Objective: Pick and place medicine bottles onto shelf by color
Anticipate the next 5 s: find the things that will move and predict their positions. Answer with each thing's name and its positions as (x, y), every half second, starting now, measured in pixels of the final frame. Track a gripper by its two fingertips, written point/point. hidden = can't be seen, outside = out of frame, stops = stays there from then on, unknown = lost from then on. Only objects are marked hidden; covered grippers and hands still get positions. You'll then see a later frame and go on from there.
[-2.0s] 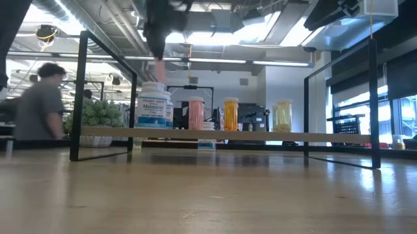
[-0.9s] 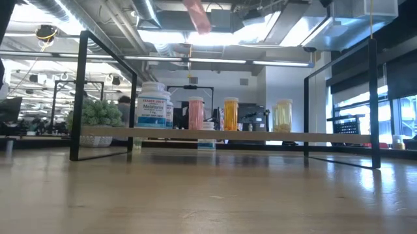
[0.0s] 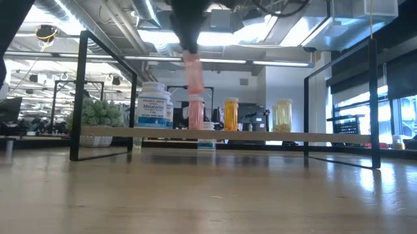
pink pill bottle: (194, 73) (192, 96) (195, 101) (196, 107) (195, 108) (196, 109) stops
robot's left gripper: (193, 58)/(195, 52) (191, 79)/(193, 76) (201, 84)/(203, 81) (197, 91)/(200, 88) (195, 91)/(199, 89) (189, 90)/(194, 88) (184, 84)/(190, 80) (176, 54)/(183, 47) (167, 38)/(175, 30) (158, 49)/(165, 44) (155, 59)/(159, 54)

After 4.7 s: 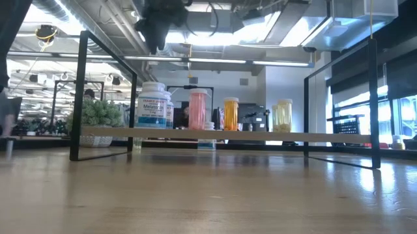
yellow pill bottle: (137, 139) (137, 139) (137, 139) (137, 139) (137, 139) (137, 139) (137, 139) (137, 139) (157, 102) (178, 65) (199, 34)
robot's left gripper: (156, 55)/(162, 51) (150, 66)/(152, 61) (139, 100)/(140, 95) (140, 119)/(139, 117) (139, 130)/(135, 129) (139, 133)/(135, 133) (139, 133)/(136, 133) (139, 133)/(137, 133) (150, 107)/(149, 106) (177, 59)/(176, 58) (204, 19)/(203, 14)

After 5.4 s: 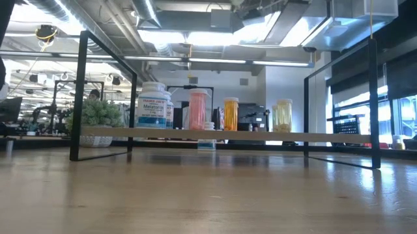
robot's right gripper: outside outside outside outside outside/(264, 6) outside/(252, 2) outside stops

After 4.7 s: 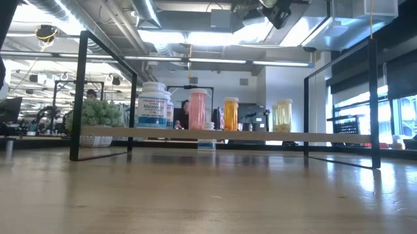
yellow pill bottle: (268, 1) hidden hidden hidden hidden hidden hidden (310, 16) (294, 45) (291, 62) (289, 69)
robot's right gripper: outside outside outside outside outside outside outside outside/(305, 6) (281, 50)/(289, 57) (276, 68)/(284, 73) (275, 68)/(284, 73)

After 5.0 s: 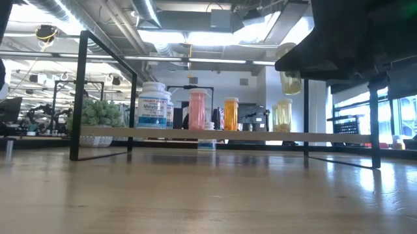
yellow pill bottle: (289, 69) (292, 86) (297, 90) (307, 72) (313, 57) (311, 53) (311, 54) (310, 55) (308, 58) (306, 61) (303, 64)
robot's left gripper: outside (258, 16)/(255, 2) (258, 18)/(254, 4) (253, 11)/outside (296, 19)/outside (305, 26)/(305, 5) (310, 38)/(310, 17) (311, 38)/(311, 20) (312, 33)/(311, 22) (311, 34)/(310, 24) (300, 49)/(299, 41)
robot's right gripper: (275, 68)/(284, 73) (277, 84)/(286, 89) (283, 88)/(291, 93) (298, 58)/(304, 66) (297, 55)/(303, 63) (294, 51)/(301, 59) (294, 52)/(300, 60) (293, 53)/(300, 61) (293, 55)/(300, 63) (292, 54)/(301, 66) (315, 36)/(321, 48)

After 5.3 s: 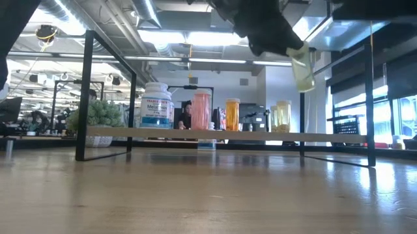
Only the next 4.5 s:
yellow pill bottle: (302, 67) (302, 72) (298, 94) (297, 104) (296, 111) stops
robot's left gripper: (301, 48)/(301, 42) (299, 56)/(299, 50) (299, 81)/(300, 77) (297, 97)/(298, 94) (296, 98)/(299, 94) (292, 102)/(295, 100) (291, 97)/(295, 93) (286, 83)/(290, 77) (261, 36)/(263, 27) (220, 11)/(221, 3)
robot's right gripper: (329, 3)/(331, 19) outside outside outside outside outside outside outside outside outside

